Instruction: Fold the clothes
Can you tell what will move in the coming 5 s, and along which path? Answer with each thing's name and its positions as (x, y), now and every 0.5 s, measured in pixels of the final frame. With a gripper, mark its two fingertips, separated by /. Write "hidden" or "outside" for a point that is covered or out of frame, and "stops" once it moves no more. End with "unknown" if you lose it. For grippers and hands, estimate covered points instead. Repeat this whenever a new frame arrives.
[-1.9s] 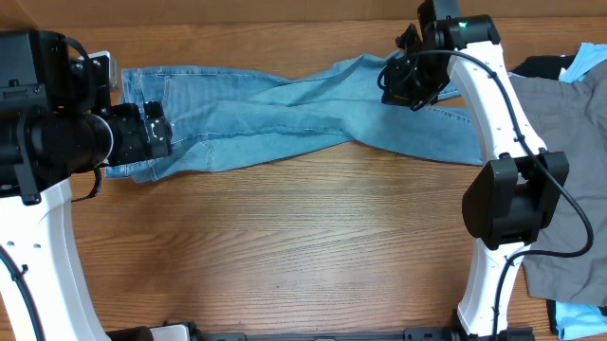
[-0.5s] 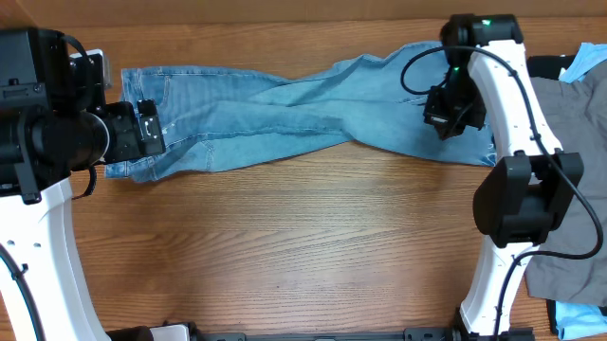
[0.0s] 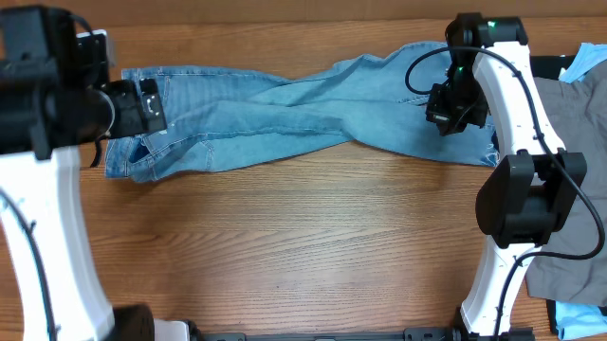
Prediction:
blue jeans: (296, 114) (294, 119) (291, 124) (283, 132) (283, 132) (283, 132) (283, 132) (283, 132) (283, 134) (250, 146) (250, 146)
robot's left gripper: (97, 122)/(159, 109) (89, 116)/(145, 99) (75, 118)/(130, 98) (84, 141)/(136, 120) (83, 161)/(127, 142) (118, 183)/(147, 172) (96, 174)/(130, 163) (110, 175)/(135, 167) (126, 183)/(130, 182) (53, 203)/(75, 192) (56, 171)/(93, 145)
robot's right gripper: (443, 134)/(443, 134) (402, 143)/(402, 143) (434, 198)/(434, 198) (466, 173)/(466, 173) (461, 176)/(464, 177) (461, 175)/(464, 176) (460, 173)/(465, 175) (459, 173)/(466, 175) (459, 172)/(466, 175) (456, 168)/(468, 172) (440, 163)/(440, 163)

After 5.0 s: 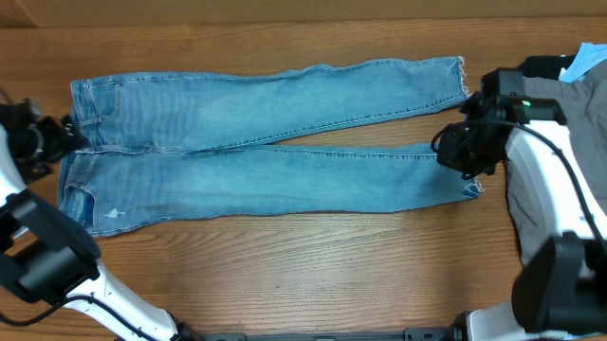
robot's left gripper: (56, 171)/(93, 145) (120, 194)/(141, 180) (119, 194)/(144, 178) (114, 189)/(138, 172) (52, 126)/(96, 97) stops
robot's right gripper: (440, 163)/(440, 163) (434, 171)/(434, 171) (451, 171)/(451, 171) (479, 200)/(479, 200) (471, 85)/(471, 85) (428, 95)/(428, 95) (436, 97)/(436, 97) (437, 87)/(437, 87) (445, 130)/(445, 130) (466, 100)/(467, 100) (436, 88)/(479, 98)

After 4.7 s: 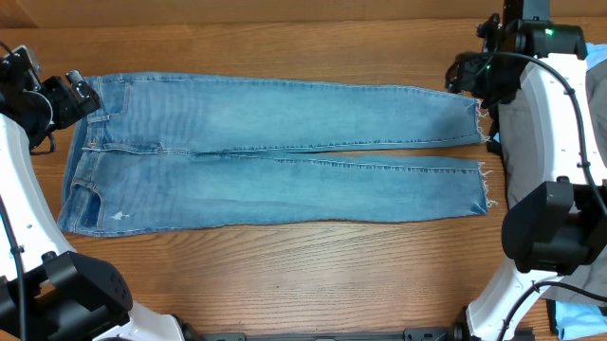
robot's left gripper: (53, 126)/(96, 98) (53, 126)/(96, 98) (54, 130)/(98, 102) (44, 143)/(83, 129) (92, 169)/(110, 161) (74, 160)/(99, 148) (93, 162)/(97, 159) (53, 149)/(80, 137) (35, 141)/(78, 116) (8, 112)/(65, 84) (71, 155)/(113, 127)
robot's right gripper: (445, 86)/(478, 93) (436, 88)/(479, 98) (436, 88)/(479, 98) (436, 88)/(479, 98) (436, 88)/(479, 98) (436, 88)/(479, 98) (436, 88)/(479, 98) (436, 88)/(479, 98) (436, 88)/(479, 98) (439, 132)/(459, 140) (471, 171)/(496, 186)

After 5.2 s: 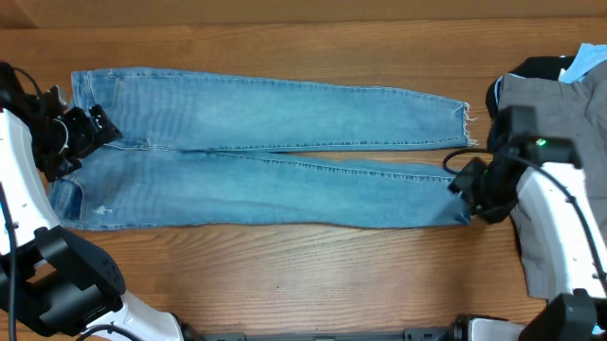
robot's left gripper: (82, 165)/(122, 136) (83, 165)/(121, 135) (83, 164)/(121, 135) (83, 164)/(121, 135) (76, 164)/(115, 133) (37, 240)/(63, 195) (55, 255)/(69, 222) (63, 233)/(79, 198) (70, 232)/(81, 209) (71, 231)/(81, 211) (81, 224)/(81, 224)
robot's right gripper: (452, 196)/(472, 213) (457, 211)/(478, 240) (454, 202)/(470, 221) (455, 202)/(465, 215) (456, 194)/(461, 200) (464, 193)/(469, 199) (465, 193)/(470, 199) (462, 208)/(474, 221) (452, 218)/(478, 248) (454, 210)/(472, 237) (459, 226)/(459, 227)

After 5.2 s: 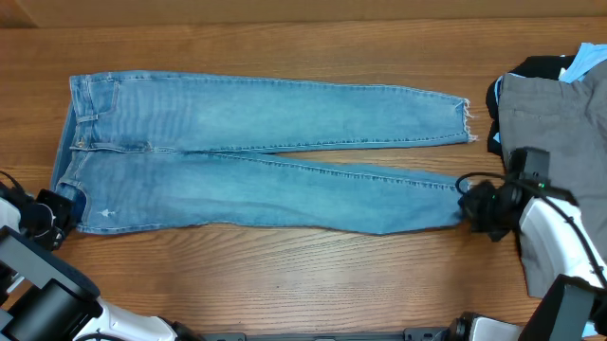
blue jeans: (243, 153) (247, 159) (245, 151) (243, 142) (240, 140) (236, 140) stops
robot's left gripper: (77, 224)/(77, 224) (60, 226)/(60, 226) (44, 178)/(44, 178) (55, 174)/(55, 174) (55, 155)/(55, 155) (62, 156)/(62, 156) (45, 143)/(60, 129) (16, 132)/(49, 91) stops
robot's right gripper: (465, 213)/(465, 213) (485, 184)/(485, 184) (507, 131)/(507, 131) (490, 101)/(490, 101) (474, 91)/(474, 91) (463, 82)/(463, 82) (457, 67)/(472, 80) (443, 46)/(484, 62) (438, 75)/(480, 91) (432, 91)/(473, 90) (357, 73)/(371, 53)

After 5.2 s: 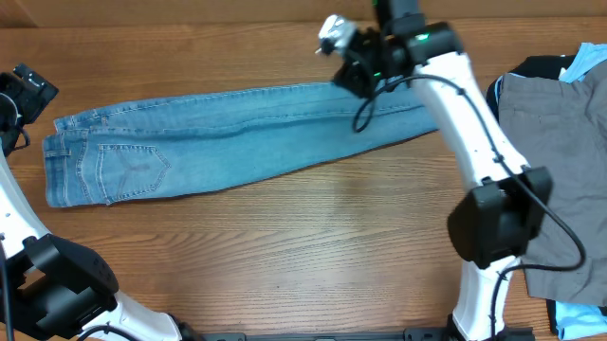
robot's right gripper: (330, 86)/(340, 64) (303, 119)/(308, 99) (299, 126)/(303, 108) (295, 103)/(295, 103) (290, 82)/(290, 81) (292, 61)/(323, 31) (368, 75)/(376, 74) (365, 96)/(365, 96) (363, 95)/(363, 95) (356, 79)/(360, 79) (379, 72)/(392, 72)

